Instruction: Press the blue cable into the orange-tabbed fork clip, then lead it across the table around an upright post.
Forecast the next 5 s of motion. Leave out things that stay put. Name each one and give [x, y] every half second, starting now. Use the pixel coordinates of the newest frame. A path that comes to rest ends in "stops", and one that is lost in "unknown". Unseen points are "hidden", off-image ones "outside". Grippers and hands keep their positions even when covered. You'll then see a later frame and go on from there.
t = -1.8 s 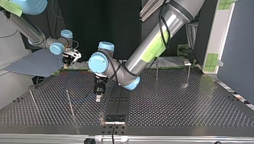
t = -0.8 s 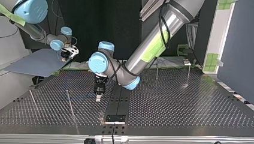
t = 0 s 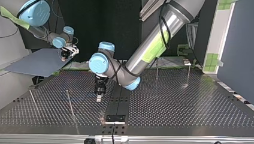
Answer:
robot's left gripper: [99, 98] [101, 98] [99, 93] [98, 91] [99, 85] [101, 83] [95, 79] [80, 80] [73, 84] [73, 81] [72, 81]
robot's right gripper: [65, 59] [64, 64] stops

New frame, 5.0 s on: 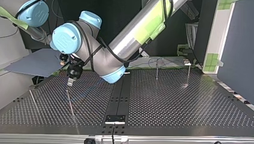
robot's left gripper: [72, 81] [73, 84] [72, 84] [76, 84] [77, 84] [78, 85] [79, 85] [80, 81] [71, 78] [73, 79] [77, 77]

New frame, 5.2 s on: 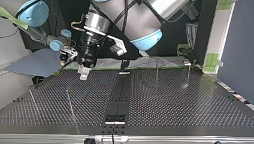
robot's left gripper: [82, 76] [93, 73] [99, 68] [104, 62] [111, 55] [119, 48] [127, 40] [137, 36] [142, 38] stops

